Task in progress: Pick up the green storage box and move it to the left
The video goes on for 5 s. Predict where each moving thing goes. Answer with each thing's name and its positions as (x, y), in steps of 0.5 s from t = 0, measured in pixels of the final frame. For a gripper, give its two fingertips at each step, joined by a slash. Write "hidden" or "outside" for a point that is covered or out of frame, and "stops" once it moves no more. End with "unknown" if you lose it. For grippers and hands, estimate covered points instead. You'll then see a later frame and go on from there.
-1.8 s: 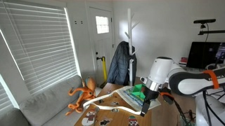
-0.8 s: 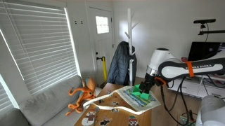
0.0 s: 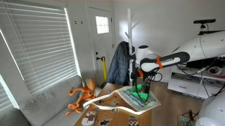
green storage box: (141, 91) (141, 91) (141, 91) (141, 91) (141, 91) (141, 91) (141, 91) (141, 91) (141, 91) (141, 91) (137, 88)
gripper: (143, 81)/(134, 82) (143, 81)/(134, 82) (144, 82)/(135, 82) (142, 83)/(133, 84) (144, 84)/(136, 86) (144, 84)/(136, 85) (143, 85)/(137, 86) (143, 86)/(138, 87) (143, 87)/(139, 88) (142, 89)/(140, 89) (138, 86)/(137, 86)

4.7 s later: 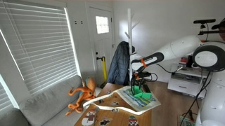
green storage box: (141, 91) (135, 86) (130, 91) (127, 98) (128, 105) (128, 111) (128, 120) (126, 125) (124, 125) stops
gripper: (141, 89)/(140, 89) (136, 83)/(134, 84) (129, 83)/(127, 84) (127, 96)/(127, 98) (128, 98)/(127, 100) (128, 103)/(127, 105) (128, 116)/(127, 118) (126, 120)/(125, 122) (123, 123)/(122, 125) (123, 125)/outside (123, 122)/outside

